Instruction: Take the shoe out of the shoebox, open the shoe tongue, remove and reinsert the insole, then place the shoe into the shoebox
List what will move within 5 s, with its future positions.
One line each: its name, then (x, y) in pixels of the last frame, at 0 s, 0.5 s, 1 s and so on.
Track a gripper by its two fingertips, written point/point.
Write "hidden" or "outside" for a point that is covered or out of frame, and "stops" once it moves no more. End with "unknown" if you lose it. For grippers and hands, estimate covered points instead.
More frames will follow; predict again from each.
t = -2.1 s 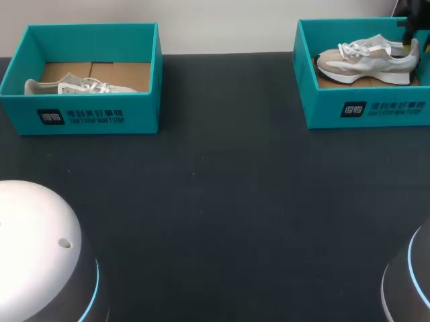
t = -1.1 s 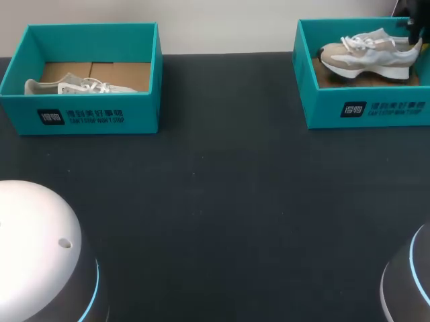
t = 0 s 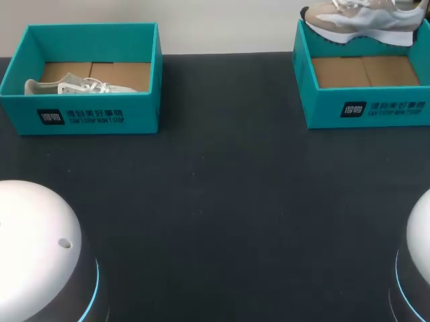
beige and white sneaker: (364, 18) (361, 18) (343, 37) (301, 66) (262, 108) (250, 125) (241, 132) (226, 173) (223, 190) (224, 198) (224, 200)
black insole with white logo: hidden hidden hidden (297, 72) (266, 109) (254, 126) (245, 133) (230, 173) (227, 190) (227, 198) (227, 201)
robot's right gripper: (419, 15)/(424, 14) (419, 11)/(424, 11) (400, 27)/(404, 27) (364, 49)/(368, 48) (328, 97)/(333, 96) (316, 111)/(321, 110) (311, 114)/(316, 113) (291, 158)/(295, 157) (281, 178)/(285, 177) (279, 183)/(283, 183) (280, 189)/(285, 188)

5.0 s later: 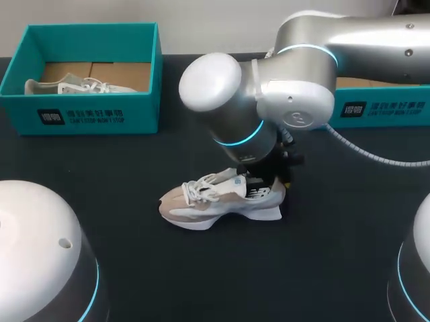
robot's right gripper: (280, 189)/(285, 188) (262, 180)/(296, 174) (272, 172)/(313, 160) (262, 182)/(298, 161) (271, 183)/(297, 152) (292, 193)/(299, 154) (290, 190)/(294, 152) (309, 198)/(309, 164) (318, 201)/(314, 168) (320, 202)/(316, 169) (322, 206)/(317, 173)

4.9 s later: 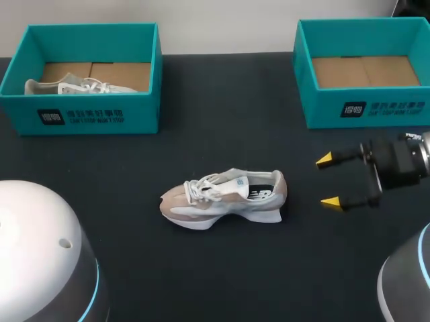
robot's left gripper: outside outside outside outside outside outside outside outside outside outside (18, 86)/outside
robot's right gripper: (321, 205)/(317, 171) (325, 206)/(320, 174) (324, 210)/(321, 179) (323, 209)/(320, 178) (301, 212)/(300, 181) (287, 215)/(286, 185) (274, 215)/(273, 185) (264, 217)/(262, 188) (262, 217)/(260, 191) stops

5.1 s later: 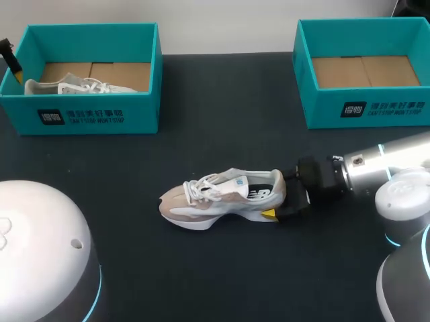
robot's left gripper: (18, 86)/outside (45, 81)/(20, 108) (55, 84)/(49, 115) (55, 91)/(67, 120) (70, 106)/(98, 129) (98, 118)/(131, 139) (131, 132)/(164, 154) (141, 131)/(174, 154) (158, 152)/(197, 163) (170, 164)/(210, 169) (191, 177)/(230, 178)

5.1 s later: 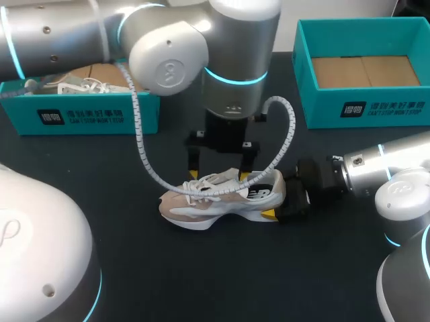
robot's left gripper: (197, 179)/(236, 180) (217, 186)/(252, 187) (217, 188)/(250, 192) (202, 192)/(235, 196) (197, 188)/(229, 192) (207, 188)/(214, 189) (193, 190)/(195, 191) (164, 201)/(181, 201) (152, 203)/(176, 203) (159, 171)/(197, 177) (179, 143)/(213, 159)

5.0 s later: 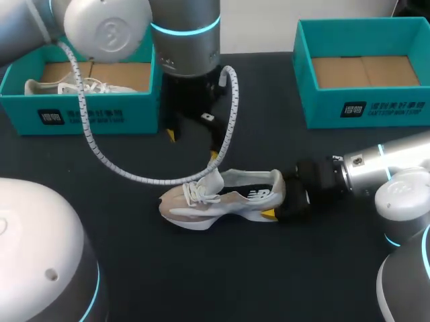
black insole with white logo: (226, 201) (226, 201) (226, 201) (226, 201) (226, 201) (226, 201) (226, 201) (226, 201) (226, 199) (226, 193) (224, 188)
robot's left gripper: (179, 143)/(213, 159) (215, 147)/(227, 165) (223, 157)/(223, 158) (242, 188)/(242, 188) (254, 195)/(254, 195) (249, 199)/(249, 199) (243, 206)/(243, 207) (239, 201)/(239, 213) (239, 204)/(239, 205) (238, 198)/(238, 199) (229, 185)/(229, 186)

